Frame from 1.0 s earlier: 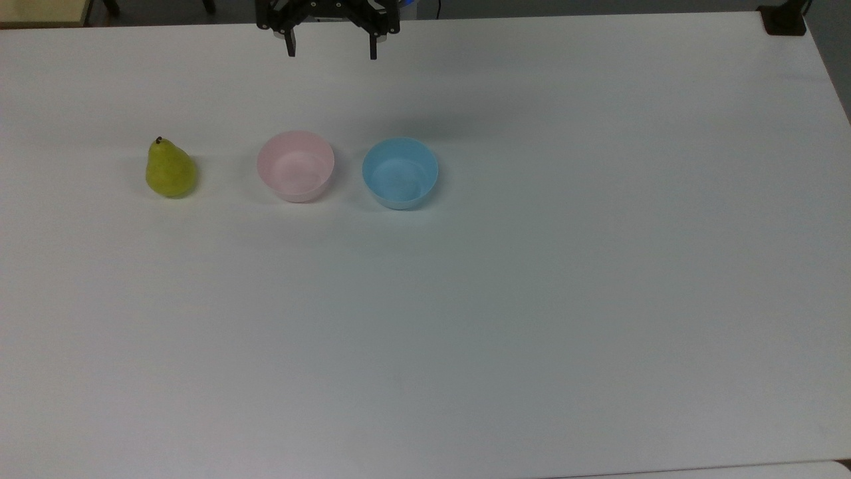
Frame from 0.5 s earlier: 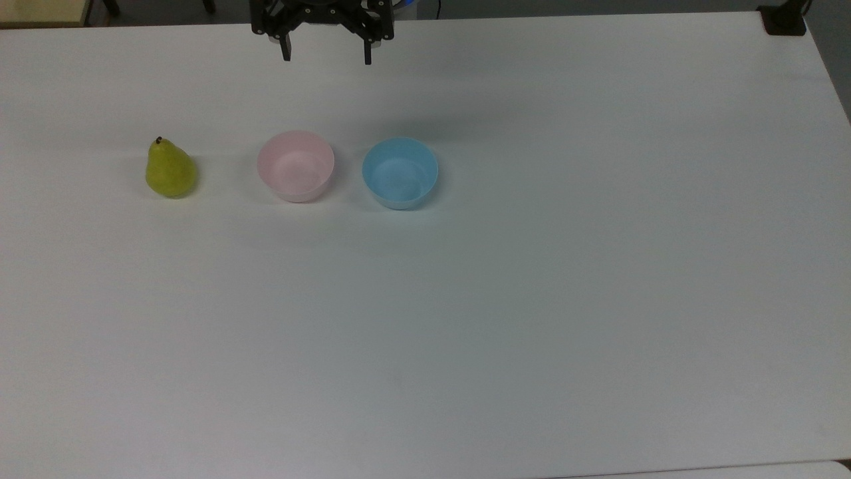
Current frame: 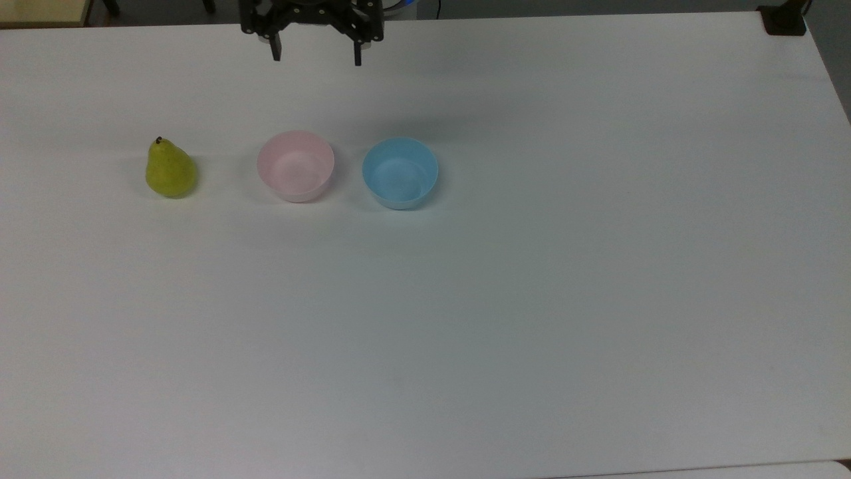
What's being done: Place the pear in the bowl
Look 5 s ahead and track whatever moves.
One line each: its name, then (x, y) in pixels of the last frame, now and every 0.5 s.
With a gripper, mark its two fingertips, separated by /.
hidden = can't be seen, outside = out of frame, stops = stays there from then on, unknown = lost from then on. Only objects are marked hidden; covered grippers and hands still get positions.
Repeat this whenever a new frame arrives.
green pear: (170, 169) (170, 169) (170, 169) (170, 169) (170, 169) (167, 164) (157, 153) (171, 111) (236, 115) (284, 139) (294, 160)
gripper: (280, 48)/(353, 48) (211, 73)/(283, 72) (151, 112)/(219, 107) (139, 144)/(201, 137) (136, 157)/(192, 152) (147, 165)/(191, 160) (142, 157)/(181, 154) (148, 99)/(189, 96) (223, 107)/(263, 106) (267, 130)/(305, 127) (279, 153)/(316, 150)

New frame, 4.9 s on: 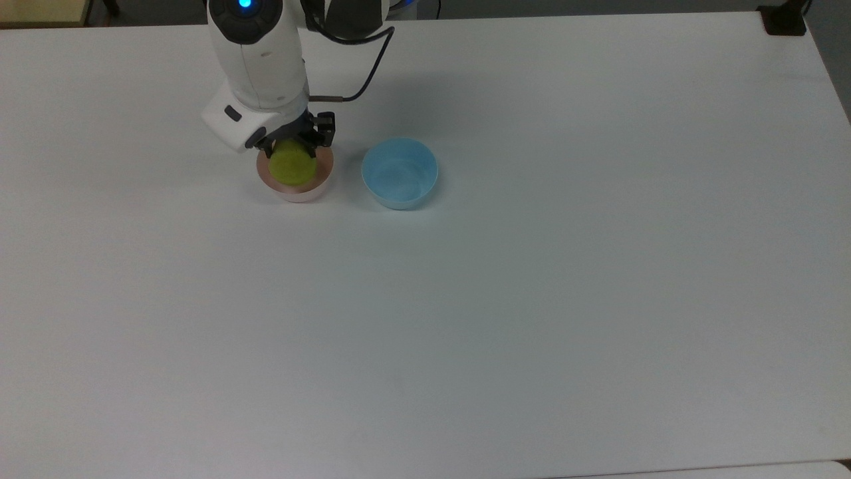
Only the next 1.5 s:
gripper: (275, 147)/(313, 144) (281, 156)/(322, 153) (266, 122)/(329, 118) (294, 72)/(366, 69)

